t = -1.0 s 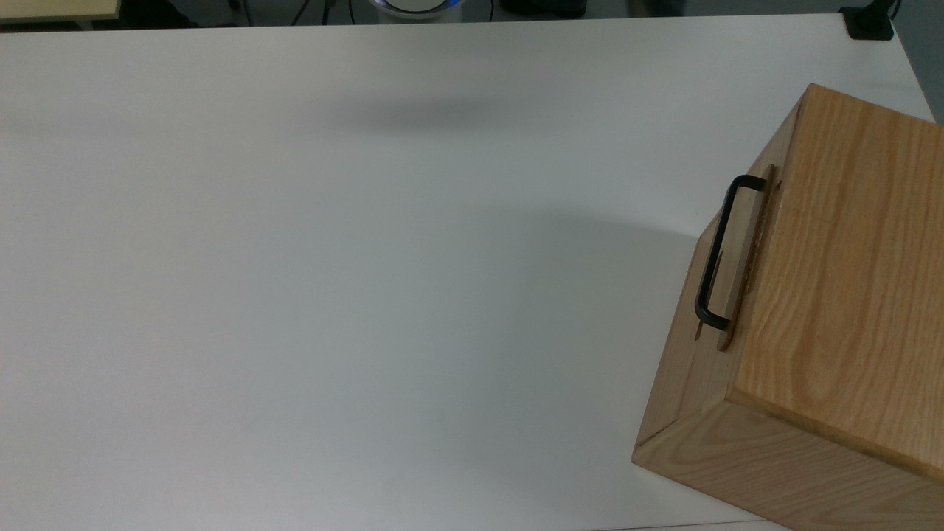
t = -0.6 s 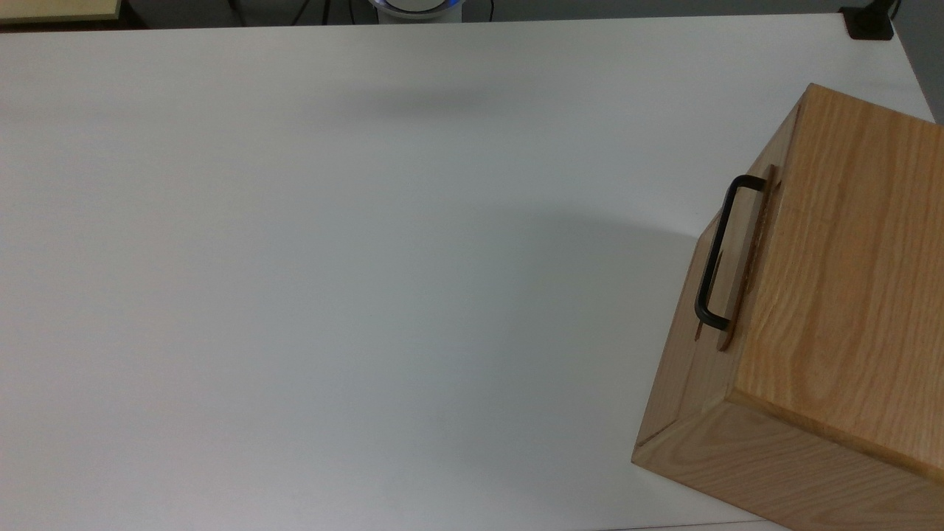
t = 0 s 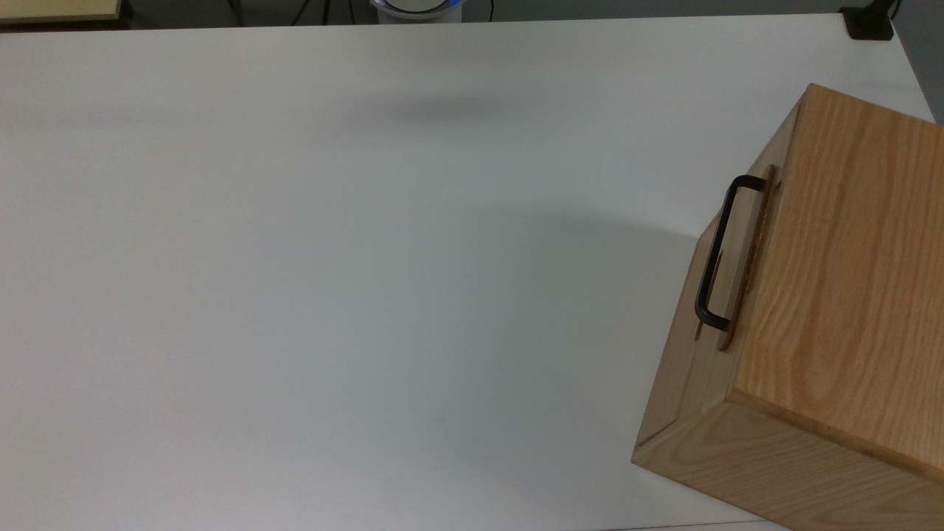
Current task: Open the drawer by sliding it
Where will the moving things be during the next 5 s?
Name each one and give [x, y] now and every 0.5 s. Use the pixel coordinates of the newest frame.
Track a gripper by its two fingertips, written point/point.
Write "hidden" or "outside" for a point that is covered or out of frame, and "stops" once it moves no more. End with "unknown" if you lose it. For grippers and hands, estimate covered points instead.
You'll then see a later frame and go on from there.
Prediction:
gripper: outside outside [370, 54]/[444, 53] [522, 123]/[601, 118] [623, 201]/[706, 195] [668, 235]/[727, 233] [694, 231]/[737, 229] [715, 234]/[727, 233] [718, 239]/[737, 238] stops

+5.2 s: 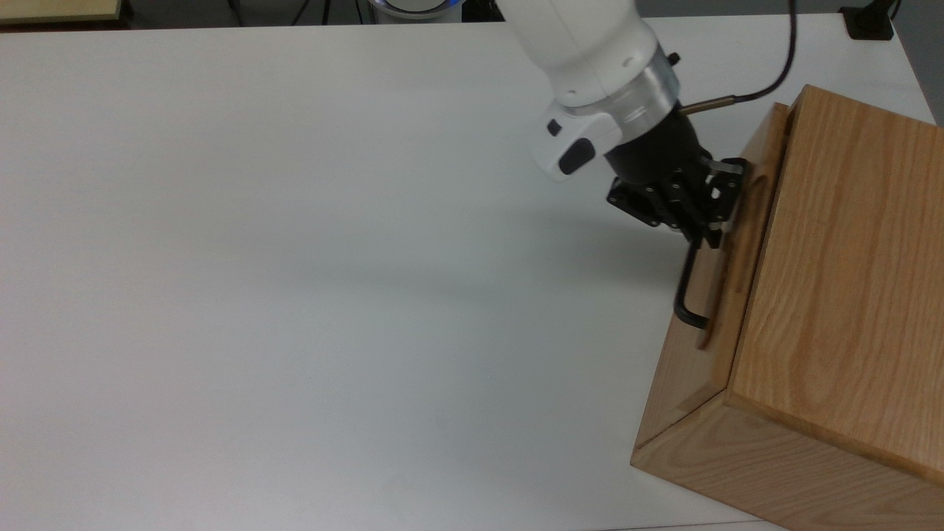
wooden drawer with black handle: [848, 302] [766, 273] [676, 244] [627, 227] [623, 222] [617, 207] [611, 192] stops
wooden cabinet: [842, 332] [841, 333] [841, 333] [841, 333] [839, 332] [833, 325] [828, 318] stops
gripper: [705, 242]/[720, 241] [620, 217]/[632, 216] [529, 184]/[540, 183] [479, 167]/[488, 166] [477, 157]/[487, 156] [477, 136]/[486, 135] [479, 120]/[488, 118] [472, 102]/[499, 96] [435, 88]/[502, 71] [318, 54]/[396, 64] [284, 42]/[365, 59]

